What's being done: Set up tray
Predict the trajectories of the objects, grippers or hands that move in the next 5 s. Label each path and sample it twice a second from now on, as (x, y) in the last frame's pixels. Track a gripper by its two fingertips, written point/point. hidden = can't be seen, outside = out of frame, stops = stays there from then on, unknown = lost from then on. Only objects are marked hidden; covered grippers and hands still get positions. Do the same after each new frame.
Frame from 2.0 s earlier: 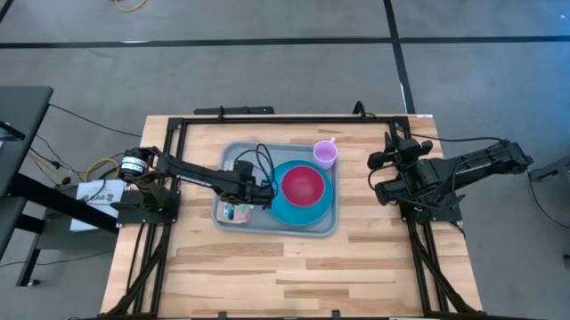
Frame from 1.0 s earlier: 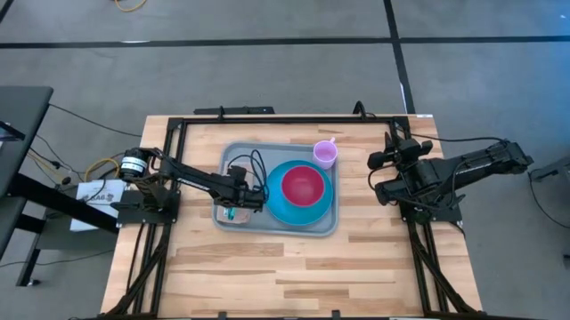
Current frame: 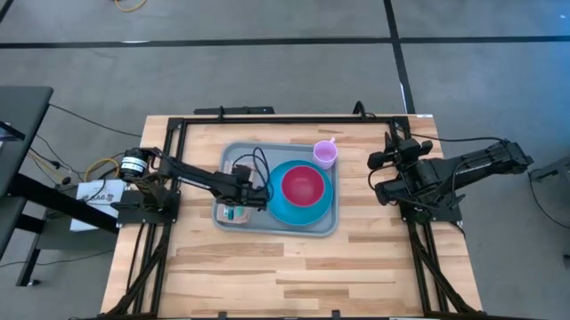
robot's left gripper: (241, 182)/(244, 183) (242, 151)/(244, 154) (232, 141)/(234, 143) (195, 142)/(198, 144) (202, 159)/(202, 162) (202, 158)/(202, 161) (206, 164)/(206, 167) (206, 161)/(207, 163) (204, 169)/(204, 172) (216, 188)/(216, 191) (221, 193)/(221, 196)
robot's right gripper: (386, 133)/(390, 132) (384, 137)/(388, 136) (375, 155)/(379, 153) (366, 190)/(368, 187) (372, 187)/(374, 183) (355, 182)/(357, 177) (328, 185)/(328, 180) (340, 174)/(340, 170) (358, 162)/(359, 158) (359, 161)/(360, 157) (355, 167)/(356, 164)

